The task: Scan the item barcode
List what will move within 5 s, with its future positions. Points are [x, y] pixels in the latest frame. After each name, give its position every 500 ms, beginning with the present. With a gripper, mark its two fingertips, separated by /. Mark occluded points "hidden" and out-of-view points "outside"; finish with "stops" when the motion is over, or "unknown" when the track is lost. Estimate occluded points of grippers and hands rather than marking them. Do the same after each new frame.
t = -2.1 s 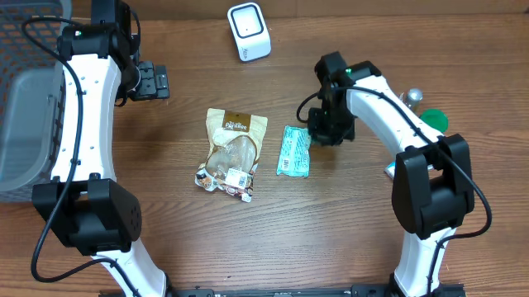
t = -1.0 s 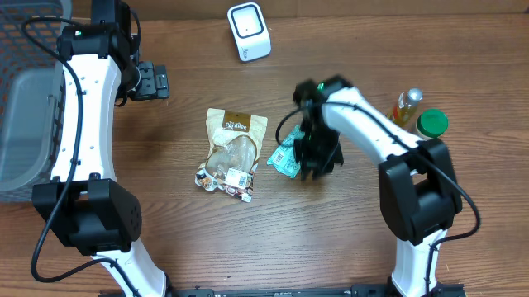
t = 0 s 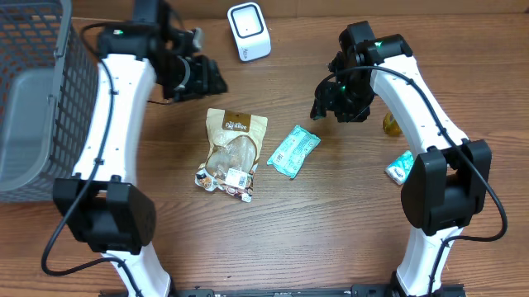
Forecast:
robot's left gripper: [208, 95]/[228, 90] [258, 111]/[263, 111] [274, 126]/[275, 126] [282, 149]/[282, 149] [281, 152]/[282, 152] [280, 153]/[280, 153] [277, 157]/[278, 157] [277, 156]/[278, 156] [282, 156]/[283, 156] [279, 155]/[279, 155] [277, 158]/[277, 158]
robot's right gripper: [314, 116]/[338, 120] [313, 116]/[338, 119] [313, 122]/[337, 124] [310, 128]/[334, 130] stops

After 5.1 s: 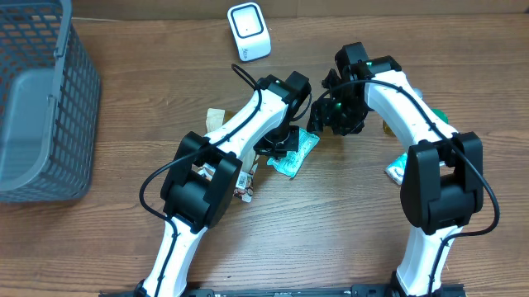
robot's left gripper: [277, 158]/[277, 158] [277, 158]/[277, 158] [277, 158]/[277, 158] [277, 158]/[277, 158] [277, 158]/[277, 158] [275, 159]/[275, 159] [266, 124]/[267, 124] [206, 108]/[207, 107] [147, 110]/[188, 99] stops
robot's right gripper: [310, 130]/[333, 132] [305, 145]/[323, 148] [298, 136]/[313, 140] [301, 138]/[311, 141] [300, 139]/[312, 143] [303, 141]/[304, 142] [306, 143]/[307, 143] [308, 141]/[308, 141] [308, 144]/[308, 144] stops

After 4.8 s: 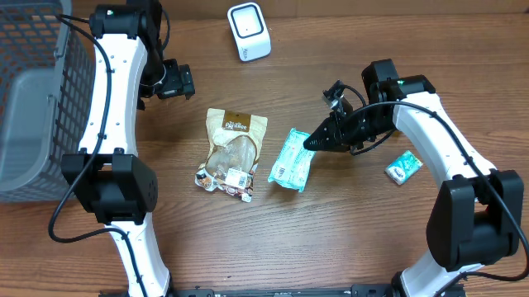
teal wipes packet: [292, 160] [292, 161] [292, 161] [292, 160] [294, 124] [282, 44] [258, 2] hidden hidden hidden hidden
robot's right gripper: [308, 146]/[308, 146] [308, 147]/[308, 147] [308, 147]/[308, 147] [308, 147]/[308, 147] [311, 132]/[311, 132] [312, 0]/[312, 0] outside outside outside [251, 17]/[251, 17] [244, 35]/[244, 35]

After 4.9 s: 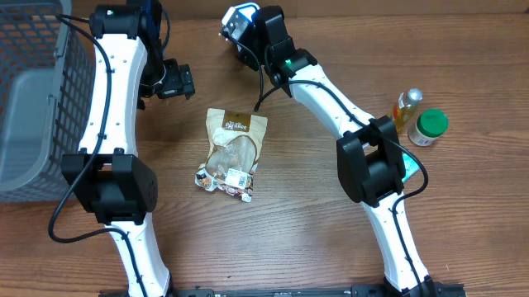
teal wipes packet: hidden hidden hidden hidden hidden [299, 93] [315, 142] [324, 148] [324, 148] [331, 150] [351, 153]
robot's right gripper: [244, 35]/[244, 35] [247, 7]/[247, 7] [251, 9]/[251, 9] [246, 30]/[246, 30] [246, 29]/[246, 29] [295, 61]/[295, 61] [319, 130]/[319, 130] [317, 126]/[341, 119] [287, 118]/[314, 117] [301, 142]/[303, 142] [343, 152]/[350, 151]

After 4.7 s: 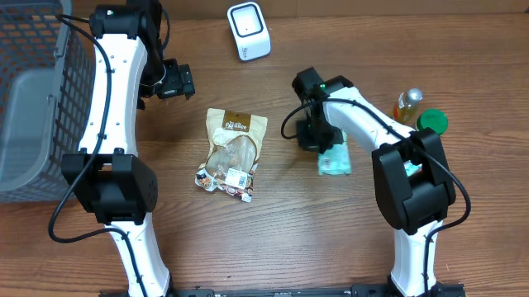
teal wipes packet: [333, 151] [363, 154] [387, 157] stops
small teal tissue pack: [403, 167] hidden hidden [414, 170] stops
robot's right gripper: [314, 149]/[319, 149] [357, 151]/[371, 151] [316, 141]/[329, 143] [249, 144]/[265, 144] [231, 139]/[258, 139] [235, 143]/[271, 144] [221, 125]/[236, 123] [229, 131]/[230, 131] [302, 139]/[304, 139] [270, 115]/[270, 115] [239, 121]/[240, 121]

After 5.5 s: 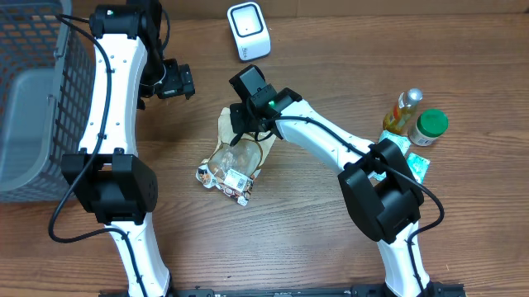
tan snack pouch: [238, 155] [261, 153] [284, 152] [305, 155] [303, 156] [300, 157] [300, 156] [302, 155] [302, 157] [302, 159] [304, 161]
robot's right gripper: [243, 120]/[243, 120] [261, 135]/[261, 135] [322, 149]/[322, 149] [329, 147]/[329, 147] [299, 143]/[299, 143] [280, 159]/[282, 158] [276, 153]/[278, 153] [270, 134]/[277, 133] [274, 147]/[281, 146] [260, 131]/[275, 128] [266, 132]/[270, 132]

